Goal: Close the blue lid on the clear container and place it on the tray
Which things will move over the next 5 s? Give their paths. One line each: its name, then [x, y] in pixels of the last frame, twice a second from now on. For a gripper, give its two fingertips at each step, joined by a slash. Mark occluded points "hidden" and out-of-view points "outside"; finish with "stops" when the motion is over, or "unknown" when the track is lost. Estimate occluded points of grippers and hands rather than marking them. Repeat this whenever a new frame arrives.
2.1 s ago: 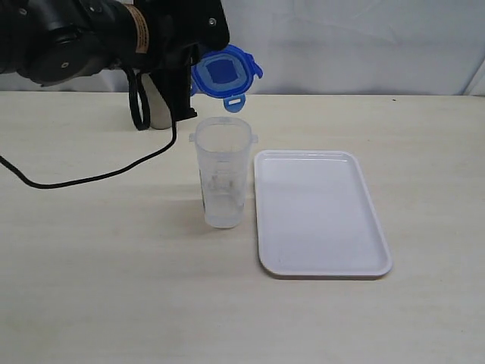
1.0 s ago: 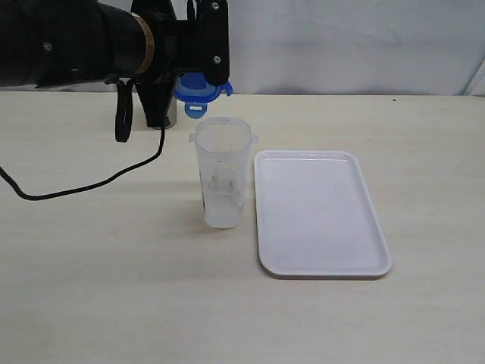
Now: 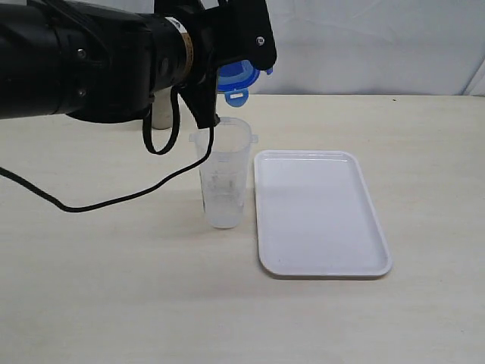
blue lid: [236, 74] [230, 80] [229, 84] [229, 94] [227, 97] [226, 98] [226, 104] [226, 112] [225, 121] [225, 123] [230, 121]
robot's left gripper: [217, 39]/[217, 43] [216, 54]/[217, 57] [217, 57]/[218, 60] [212, 83]/[212, 86] [214, 70]/[215, 73] [215, 72]/[215, 75] [220, 80]/[220, 83] [214, 104]/[214, 107] [214, 108]/[215, 111] [214, 108]/[215, 111] [220, 104]/[221, 107]

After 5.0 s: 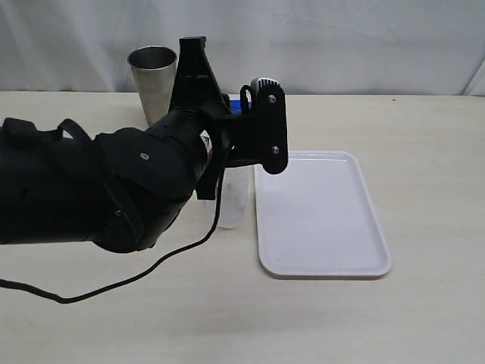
robot's left gripper: [220, 104]/[221, 107] [219, 105]/[220, 108] [223, 112]/[224, 115] [225, 124]/[225, 127] [223, 134]/[224, 137] [221, 143]/[221, 146] [225, 144]/[225, 147] [219, 141]/[219, 144] [221, 148]/[221, 150] [218, 140]/[218, 143] [223, 145]/[223, 148]

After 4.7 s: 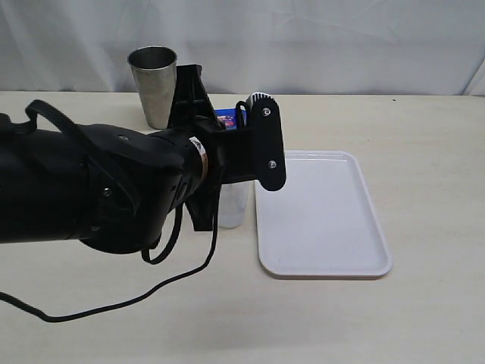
robot's left gripper: [220, 140]/[220, 143] [220, 144]/[220, 147] [219, 145]/[219, 148] [220, 146]/[220, 149] [222, 147]/[222, 150] [221, 145]/[222, 148] [218, 143]/[218, 146] [218, 149]/[218, 152] [227, 156]/[228, 159] [220, 153]/[220, 156] [222, 154]/[222, 157]

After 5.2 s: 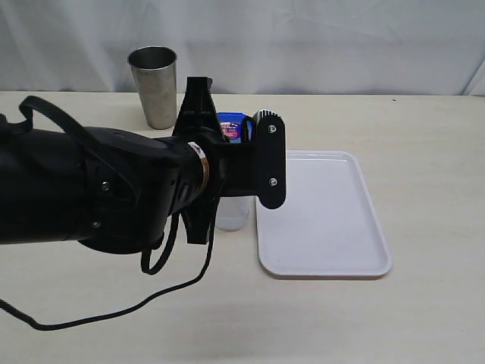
robot's left gripper: [222, 154]/[222, 157] [222, 139]/[222, 173] [207, 144]/[210, 194] [188, 126]/[197, 178] [233, 107]/[233, 107] [260, 20]/[260, 20] [233, 84]/[233, 84] [248, 130]/[248, 130] [239, 155]/[239, 155] [229, 163]/[229, 163] [230, 172]/[230, 172]

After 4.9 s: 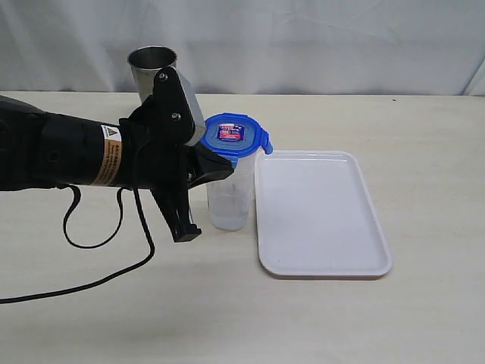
blue lid: [230, 136] [230, 136] [230, 136] [230, 136] [233, 135] [236, 135] [237, 130] [233, 126] [232, 126] [235, 123] [238, 121]
clear plastic container: [230, 177] [230, 177] [230, 177] [230, 177] [232, 177] [236, 176] [236, 171] [232, 167] [231, 167] [234, 163] [236, 161]
robot's left gripper: [230, 172]/[230, 172] [210, 143]/[210, 143] [145, 155]/[145, 155] [178, 148]/[194, 184] [190, 157]/[208, 193] [203, 158]/[220, 196] [209, 157]/[226, 196] [201, 170]/[217, 210] [204, 166]/[224, 204] [219, 154]/[240, 191] [226, 152]/[247, 189]

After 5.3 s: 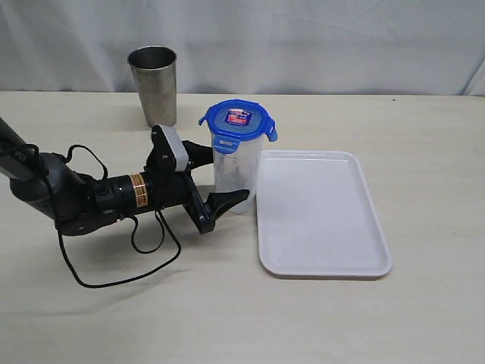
blue lid: [238, 121] [238, 121] [237, 121] [237, 120] [237, 120] [237, 120] [238, 120] [237, 120] [234, 121] [223, 128] [206, 144]
clear plastic container: [236, 162] [236, 161] [236, 161] [236, 160] [236, 160] [236, 160] [237, 160] [237, 160] [232, 162] [222, 169] [209, 182]
robot's left gripper: [228, 154]/[249, 192] [231, 147]/[253, 184] [232, 142]/[255, 178] [236, 140]/[263, 173] [235, 144]/[262, 177] [235, 145]/[262, 177] [236, 146]/[260, 176] [236, 146]/[260, 176] [234, 148]/[257, 178] [232, 159]/[247, 195] [220, 163]/[227, 204]

